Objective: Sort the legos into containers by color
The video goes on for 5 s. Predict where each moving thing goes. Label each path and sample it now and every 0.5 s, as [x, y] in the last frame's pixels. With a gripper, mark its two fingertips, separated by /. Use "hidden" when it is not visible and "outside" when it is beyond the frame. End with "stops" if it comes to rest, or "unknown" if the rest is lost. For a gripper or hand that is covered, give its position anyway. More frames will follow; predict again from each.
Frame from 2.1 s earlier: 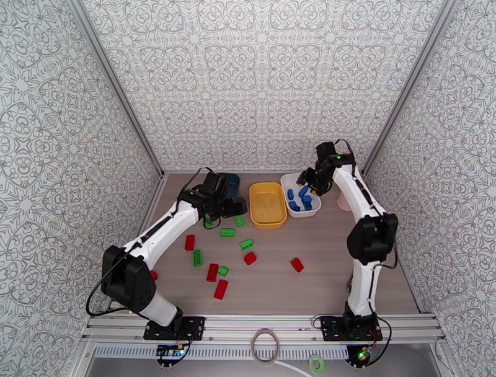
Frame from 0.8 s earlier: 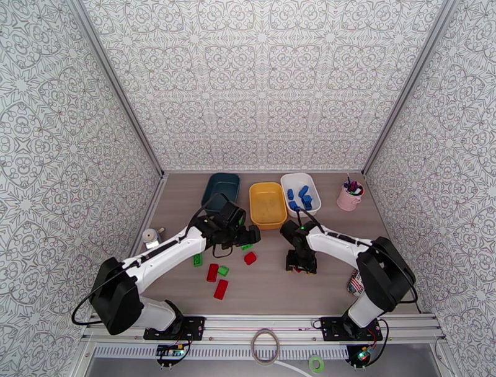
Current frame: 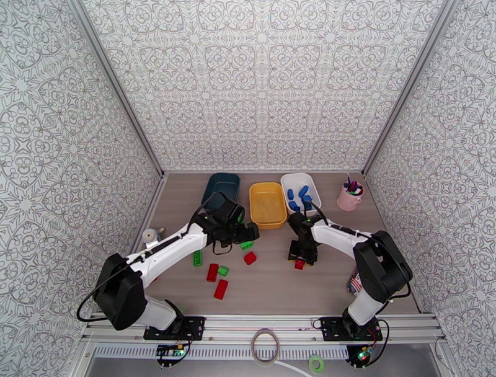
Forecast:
small red lego brick: [299, 263] [295, 257] [278, 227] [272, 206] stops
square red lego brick: [250, 258] [250, 258] [250, 258] [250, 258] [250, 258] [250, 258] [250, 258] [250, 259] [252, 261] [256, 242] [258, 210]
left gripper: [233, 244]/[247, 240] [235, 232]/[249, 227] [239, 213]/[252, 207] [235, 208]/[248, 201] [227, 227]/[241, 224] [231, 247]/[245, 246] [240, 259]/[255, 260] [245, 259]/[258, 262] [247, 260]/[258, 263] [250, 241]/[260, 241] [252, 211]/[261, 207]
right gripper: [291, 261]/[308, 264] [290, 255]/[301, 258] [276, 224]/[285, 228] [273, 203]/[280, 209] [278, 202]/[287, 209] [289, 232]/[301, 239] [302, 267]/[314, 274] [304, 272]/[316, 280] [299, 271]/[312, 279] [282, 253]/[294, 261] [275, 227]/[285, 236]

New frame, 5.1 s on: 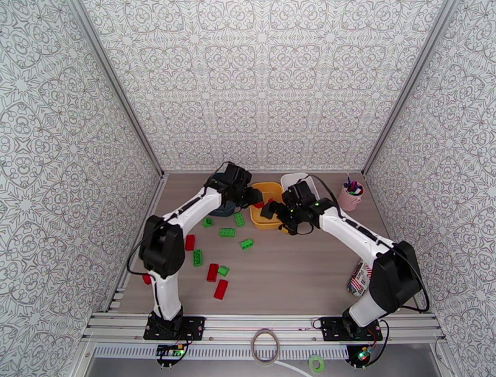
square red lego brick: [258, 203] [275, 216] [275, 216] [275, 216] [275, 216] [275, 216] [275, 216] [275, 216] hidden hidden [275, 216]
long red lego brick: [221, 289] [221, 289] [221, 289] [221, 289] hidden hidden hidden hidden [256, 229] [264, 214] [267, 215]
left gripper: [253, 205]/[261, 200] [252, 202]/[265, 195] [232, 239]/[247, 235] [213, 277]/[230, 275] [213, 288]/[228, 286] [217, 292]/[230, 291] [221, 297]/[233, 296] [237, 266]/[246, 262] [251, 232]/[258, 225] [255, 210]/[264, 204] [241, 211]/[254, 206]
right gripper: [274, 222]/[284, 230] [283, 222]/[295, 231] [274, 248]/[287, 254] [265, 273]/[280, 278] [269, 281]/[284, 285] [275, 283]/[290, 288] [282, 286]/[297, 291] [280, 267]/[292, 274] [278, 242]/[288, 250] [283, 227]/[293, 236] [281, 229]/[292, 237]

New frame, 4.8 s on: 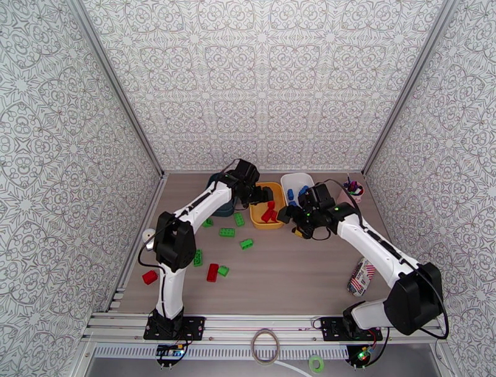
long red lego brick: hidden hidden [190, 242] [190, 242] [190, 243] [191, 243] [191, 241] [208, 227] [229, 217] [245, 213] [260, 208]
left gripper: [253, 204]/[267, 199] [221, 222]/[236, 216] [189, 239]/[205, 232] [181, 242]/[198, 235] [181, 243]/[197, 236] [184, 245]/[197, 239] [185, 243]/[196, 239] [202, 229]/[211, 225] [221, 218]/[230, 212] [233, 210]/[245, 204] [246, 202]/[259, 195]
right gripper: [288, 226]/[299, 234] [269, 235]/[282, 241] [250, 244]/[264, 248] [244, 248]/[259, 250] [242, 249]/[257, 252] [242, 249]/[258, 252] [244, 246]/[260, 249] [258, 231]/[272, 235] [270, 226]/[283, 232] [279, 229]/[292, 236] [288, 232]/[301, 240]

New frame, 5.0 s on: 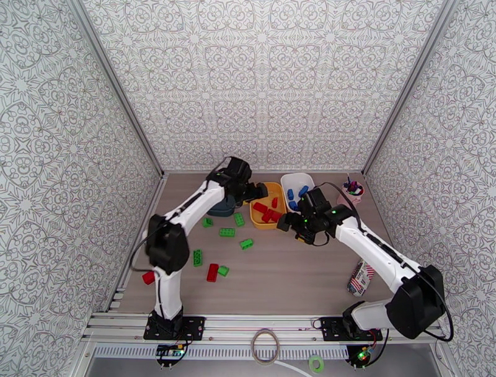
long red lego brick: [212, 272] [212, 272] [212, 272] [212, 272] hidden [209, 271] [216, 258] [233, 237] [255, 222] [274, 208] hidden
left gripper: [246, 202]/[259, 195] [212, 242]/[227, 236] [198, 284]/[215, 277] [198, 292]/[216, 283] [198, 283]/[215, 276] [201, 276]/[215, 270] [210, 262]/[220, 257] [226, 239]/[236, 233] [243, 219]/[255, 213] [256, 202]/[269, 197] [217, 224]/[231, 217]
right gripper: [288, 232]/[301, 240] [270, 245]/[283, 250] [260, 260]/[275, 264] [262, 264]/[276, 269] [261, 264]/[276, 268] [260, 263]/[275, 268] [263, 258]/[278, 263] [272, 247]/[285, 253] [283, 237]/[295, 244] [292, 228]/[303, 236] [277, 232]/[290, 239]

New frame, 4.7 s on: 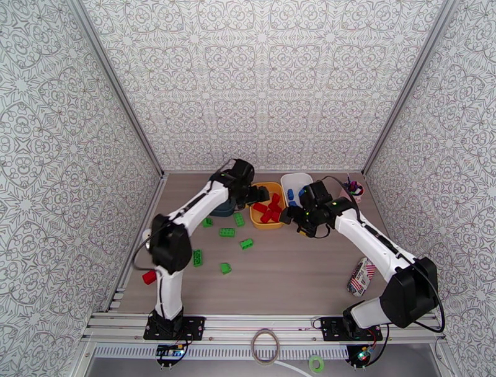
short red lego brick: [150, 277] [150, 277] [150, 277] [150, 277] [150, 276] [151, 274] [152, 271] [170, 255] [215, 227] [252, 207] [264, 198]
left gripper: [249, 204]/[262, 199] [195, 238]/[211, 228] [158, 265]/[172, 251] [144, 283]/[152, 267] [145, 284]/[150, 269] [148, 280]/[151, 267] [151, 277]/[152, 265] [167, 261]/[169, 250] [210, 232]/[214, 223] [240, 209]/[250, 201] [245, 201]/[258, 194]
right gripper: [291, 226]/[302, 233] [268, 237]/[281, 242] [254, 244]/[269, 247] [254, 244]/[268, 247] [252, 244]/[267, 247] [249, 242]/[264, 244] [248, 240]/[263, 242] [260, 235]/[275, 238] [277, 230]/[291, 235] [288, 229]/[301, 235] [291, 232]/[304, 238]

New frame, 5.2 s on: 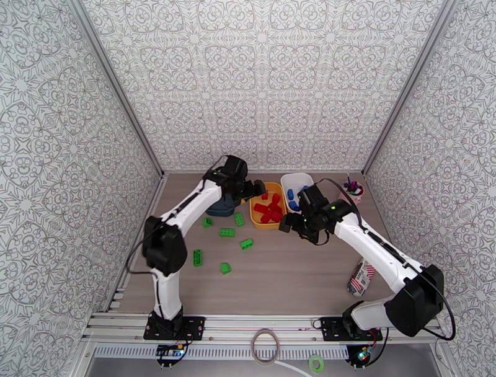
long green lego brick: [198, 258] [198, 258] [198, 258] [198, 258] [198, 258] [203, 244] [215, 207] [220, 199] [223, 202] hidden [224, 199]
left gripper: [243, 202]/[256, 195] [210, 232]/[224, 225] [186, 259]/[202, 250] [186, 264]/[203, 256] [192, 265]/[206, 258] [198, 249]/[208, 243] [209, 212]/[218, 206] [213, 202]/[224, 194] [213, 212]/[230, 204] [218, 232]/[234, 229] [233, 243]/[249, 241]
right gripper: [291, 233]/[304, 239] [278, 240]/[292, 245] [261, 252]/[276, 256] [253, 258]/[268, 261] [253, 256]/[268, 259] [254, 248]/[269, 251] [258, 230]/[272, 235] [263, 229]/[277, 233] [268, 234]/[282, 239] [276, 246]/[291, 251] [286, 255]/[301, 261]

